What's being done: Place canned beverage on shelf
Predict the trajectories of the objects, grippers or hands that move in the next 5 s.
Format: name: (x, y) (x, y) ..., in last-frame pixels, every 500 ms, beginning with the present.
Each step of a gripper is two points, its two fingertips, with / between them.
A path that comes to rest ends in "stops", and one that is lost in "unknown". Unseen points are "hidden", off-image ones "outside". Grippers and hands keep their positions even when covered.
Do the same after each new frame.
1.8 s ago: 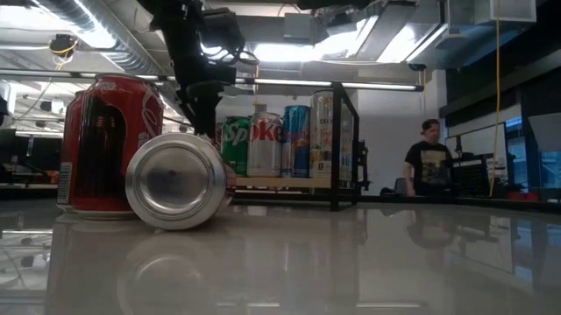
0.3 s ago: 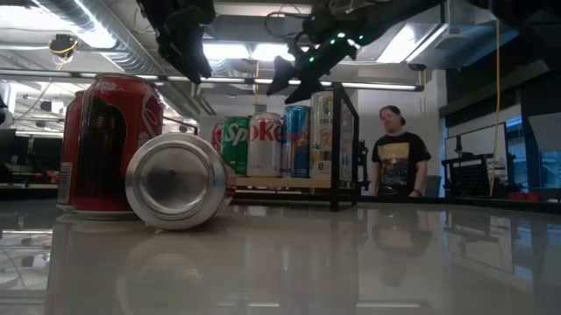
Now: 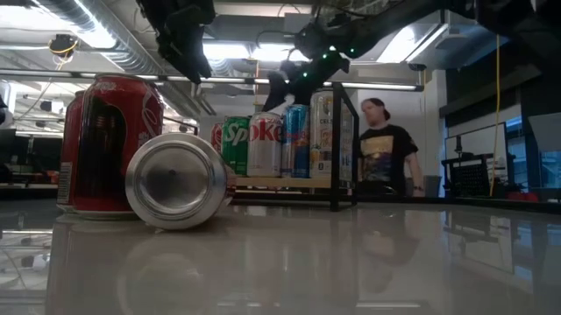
left gripper: (198, 84)/(209, 77) (198, 84)/(209, 77) (198, 84)/(209, 77) (198, 84)/(209, 77) (195, 84)/(207, 76) (180, 85)/(192, 73) (166, 87)/(178, 69) (140, 80)/(163, 63) (111, 87)/(145, 80) (89, 107)/(132, 104) (83, 118)/(125, 115)
right gripper: (266, 111)/(286, 117) (269, 131)/(286, 136) (268, 133)/(280, 136) (267, 133)/(278, 136) (264, 128)/(274, 131) (256, 101)/(265, 106) (249, 74)/(257, 82) (238, 56)/(243, 67) (236, 51)/(240, 63) stops

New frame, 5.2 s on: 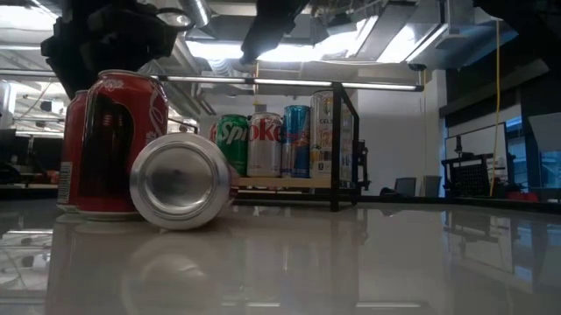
red Coca-Cola can with black lettering: (94, 152) (118, 153) (143, 154) (167, 151) (188, 144) (217, 130) (260, 96) (309, 52) (329, 24) (337, 12) (335, 17)
left gripper: (84, 118)/(123, 116) (106, 119)/(140, 116) (127, 120)/(156, 116) (150, 119)/(174, 112) (176, 115)/(194, 103) (202, 104)/(217, 88) (237, 72)/(252, 58) (278, 30)/(294, 21) outside outside outside
right gripper: (241, 52)/(243, 64) (259, 48)/(263, 57) (276, 44)/(283, 51) (296, 38)/(305, 42) (319, 31)/(333, 30) (308, 28)/(345, 38) (308, 34)/(350, 52) (331, 43)/(358, 61) (329, 45)/(375, 21) (329, 47)/(380, 3) (324, 51)/(364, 5)

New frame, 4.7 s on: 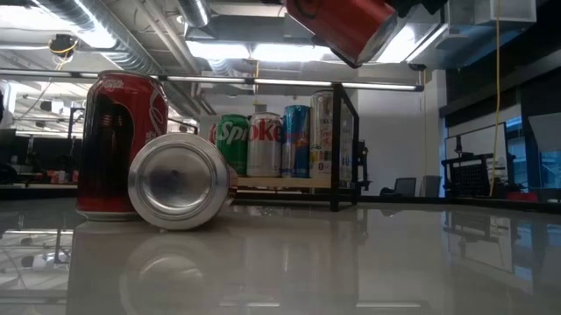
red Coca-Cola can with black lettering: (337, 12) (333, 20) (328, 28) (324, 30) (323, 30) (324, 29) (323, 30) (318, 34) (298, 35) (228, 79) (183, 124)
left gripper: outside outside (295, 0)/(288, 22) (293, 0)/(287, 22) (292, 0)/(286, 22) (292, 0)/(286, 21) (290, 0)/(285, 22) (280, 1)/(282, 25) (258, 4)/(272, 25) (213, 51)/(220, 55) (185, 100)/(183, 94)
right gripper: (330, 48)/(380, 3) (321, 53)/(353, 6) (312, 58)/(327, 10) (306, 58)/(313, 9) (305, 57)/(311, 7) (306, 56)/(312, 7) (309, 54)/(321, 4) (318, 47)/(335, 2) (321, 26)/(350, 21) (314, 17)/(362, 34) (314, 18)/(363, 33)

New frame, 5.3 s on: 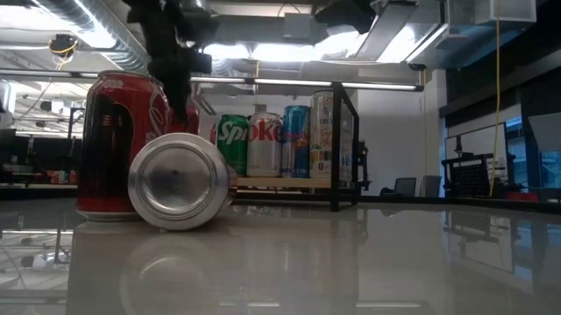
red Coca-Cola can with black lettering: (179, 139) (188, 150) stops
left gripper: (183, 122)/(180, 116) (189, 136)/(188, 129) (187, 134)/(187, 129) (190, 136)/(190, 129) (190, 134)/(191, 128) (190, 124)/(193, 118) (189, 112)/(195, 107) (189, 93)/(195, 88) (186, 81)/(195, 74) (166, 96)/(178, 89) (147, 111)/(161, 104)

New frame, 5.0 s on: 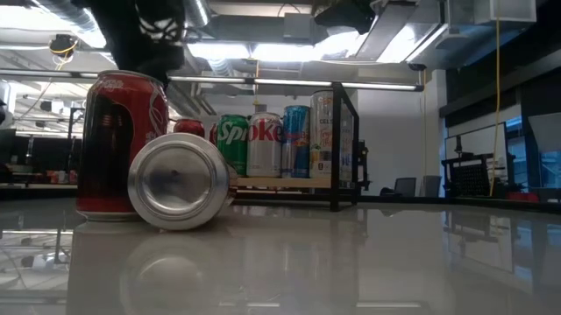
left gripper: (147, 111)/(161, 104) (159, 137)/(173, 130) (165, 146)/(176, 139) (169, 147)/(179, 140) (170, 146)/(179, 139) (167, 144)/(176, 137) (196, 107)/(203, 105) (191, 110)/(201, 113) (165, 133)/(177, 127) (164, 141)/(175, 135) (170, 146)/(180, 141)

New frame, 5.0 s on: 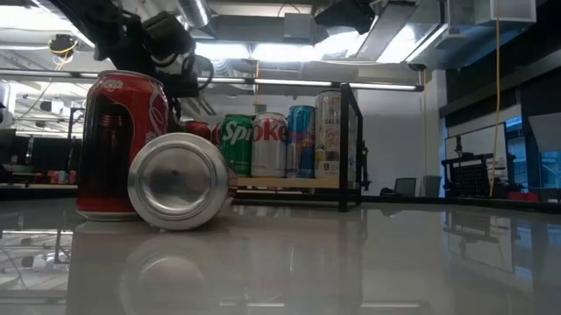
left gripper: (170, 146)/(180, 141) (184, 133)/(193, 129) (197, 120)/(207, 117) (186, 85)/(214, 78) (174, 51)/(221, 38) (152, 36)/(195, 12) (138, 44)/(180, 12) (133, 47)/(175, 14) (141, 41)/(179, 11) (153, 30)/(186, 5) (163, 22)/(191, 0)
right gripper: (313, 19)/(363, 33) (313, 19)/(363, 33) (313, 19)/(363, 33) (309, 13)/(358, 29) (305, 6)/(353, 25) (269, 7)/(321, 33) (263, 6)/(316, 34) stops

